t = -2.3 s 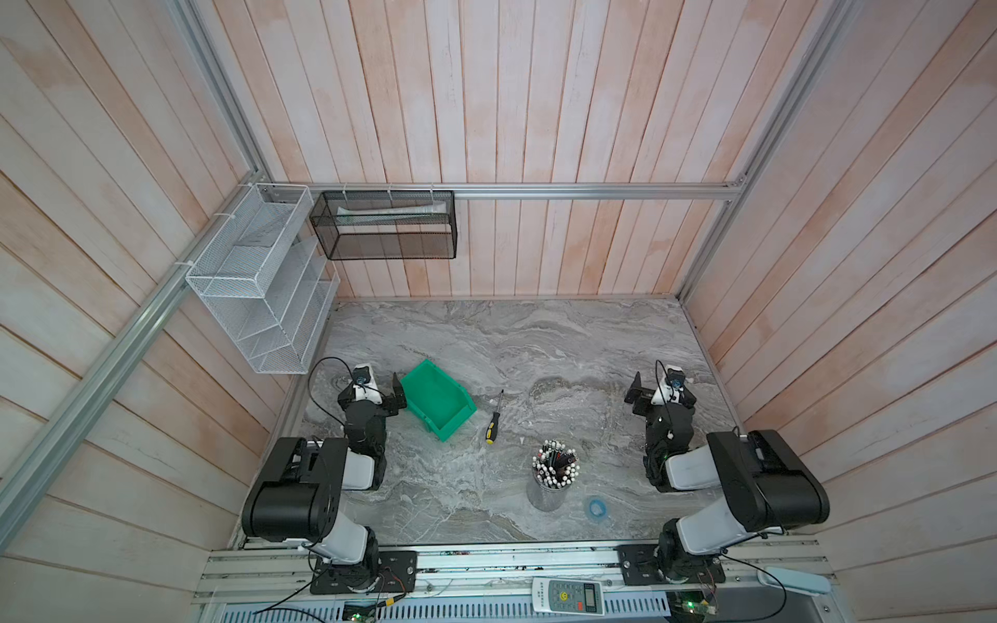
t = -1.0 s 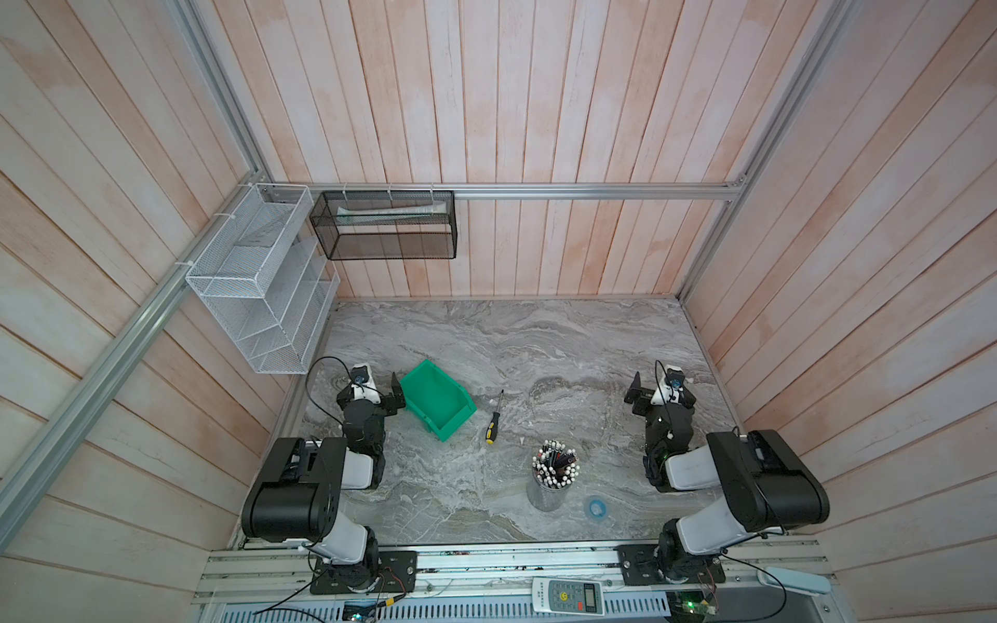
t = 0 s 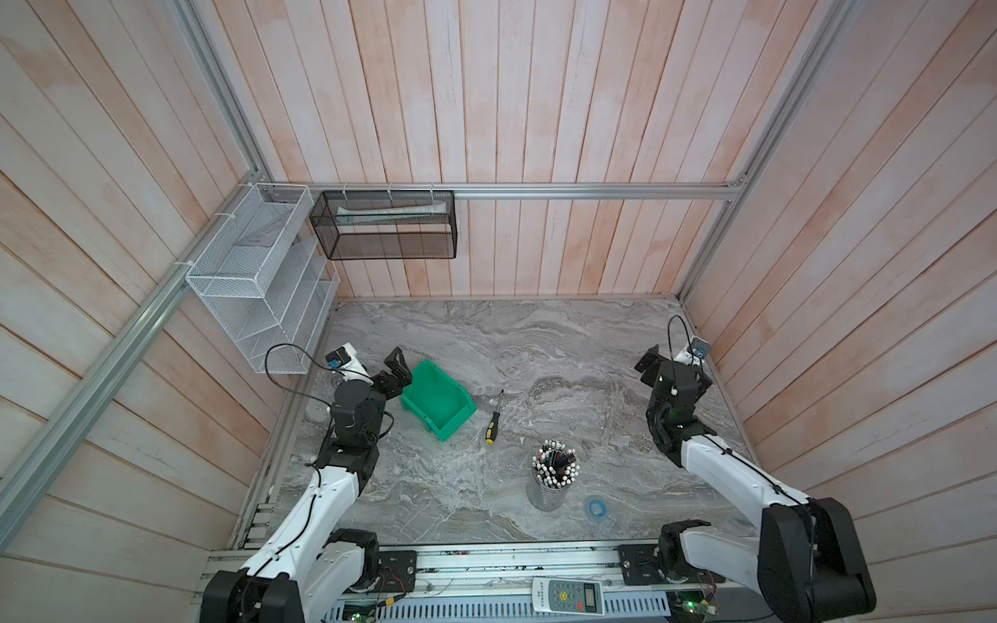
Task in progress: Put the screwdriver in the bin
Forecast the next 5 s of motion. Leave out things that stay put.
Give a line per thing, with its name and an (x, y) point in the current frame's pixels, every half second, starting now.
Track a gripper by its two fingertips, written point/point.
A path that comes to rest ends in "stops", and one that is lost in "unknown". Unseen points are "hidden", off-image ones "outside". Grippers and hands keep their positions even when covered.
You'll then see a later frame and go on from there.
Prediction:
green plastic bin: (436, 399) (436, 399) (436, 399) (436, 399) (436, 399) (436, 399) (436, 399) (436, 399) (438, 398) (468, 388) (510, 392)
black and yellow screwdriver: (494, 419) (494, 419) (494, 419) (494, 419) (494, 420) (494, 420) (502, 410) (516, 393) (533, 380) (569, 369) (581, 370)
robot's left gripper: (365, 366)/(399, 350) (398, 374)/(434, 364) (404, 406)/(435, 391) (404, 412)/(433, 397) (408, 413)/(435, 397) (408, 414)/(436, 399) (401, 415)/(429, 397) (403, 418)/(427, 396) (410, 409)/(432, 385) (445, 378)/(468, 359) (489, 381)/(512, 363)
robot's right gripper: (657, 347)/(695, 367) (542, 347)/(578, 343) (503, 382)/(532, 372) (489, 405)/(514, 396) (483, 422)/(505, 414) (485, 430)/(503, 422) (489, 428)/(501, 423) (507, 415)/(515, 412) (533, 388)/(541, 387) (565, 378)/(573, 378) (578, 382)/(586, 383)

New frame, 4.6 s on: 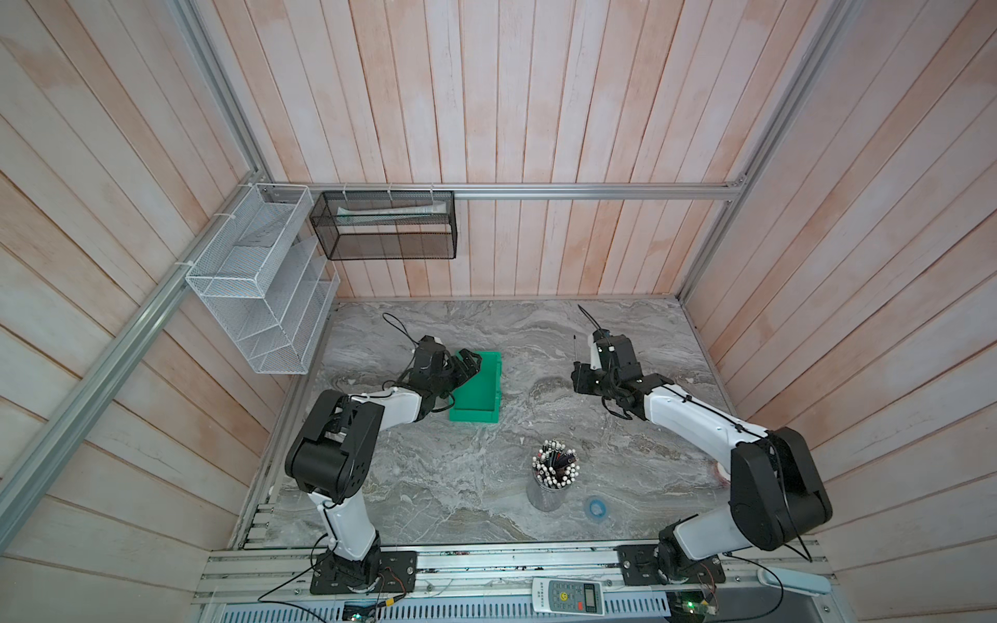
green plastic bin: (475, 386) (519, 394) (537, 396) (542, 392) (553, 368) (575, 369) stops
black and yellow screwdriver: (576, 366) (583, 371) (584, 392) (575, 390) (584, 358) (615, 352) (592, 335) (571, 365) (562, 371) stops
robot's left gripper: (457, 377)/(480, 358) (499, 381)/(523, 364) (525, 380)/(549, 364) (521, 386)/(548, 375) (534, 367)/(560, 355) (555, 375)/(581, 364) (519, 337)/(551, 333) (505, 364)/(539, 366) stops
robot's right gripper: (572, 375)/(580, 376) (580, 380)/(587, 382) (583, 398)/(591, 400) (566, 402)/(574, 403) (578, 367)/(585, 369) (610, 358)/(617, 361) (588, 344)/(596, 346) (564, 369)/(571, 372) (559, 376)/(566, 379) (561, 368)/(573, 374) (560, 367)/(572, 372)

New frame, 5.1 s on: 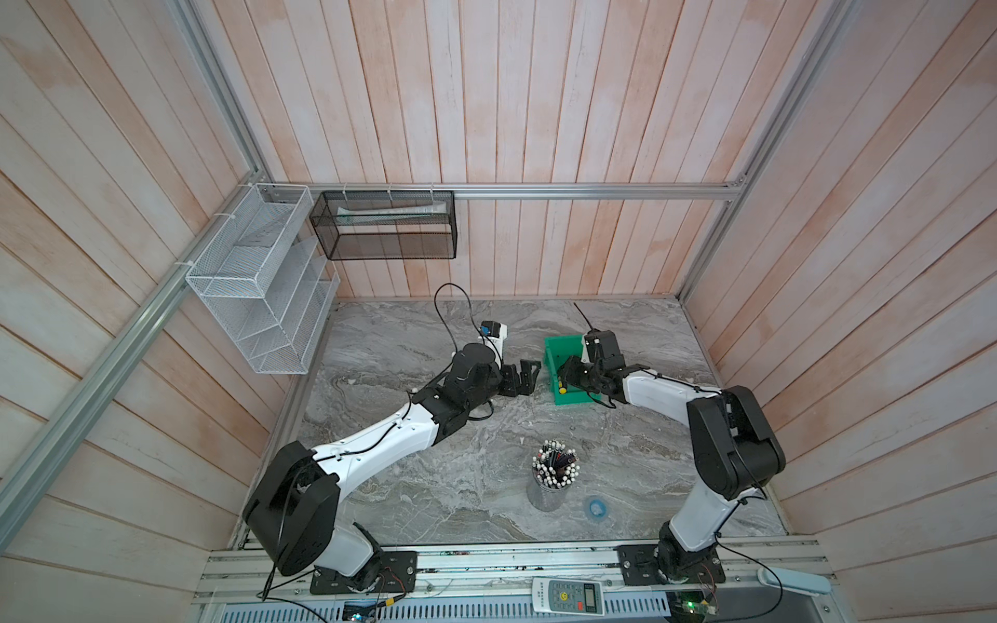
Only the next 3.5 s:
robot's left gripper: (504, 361)/(540, 365) (503, 362)/(539, 365) (503, 362)/(539, 365) (502, 362)/(538, 366) (388, 350)/(428, 339) (316, 412)/(354, 388) (330, 397)/(369, 379) (352, 383)/(391, 375)
robot's right gripper: (559, 370)/(570, 375) (557, 378)/(565, 380) (561, 369)/(569, 372) (555, 367)/(569, 374) (597, 322)/(631, 335) (645, 388)/(684, 405) (641, 382)/(682, 393) (640, 372)/(679, 381)

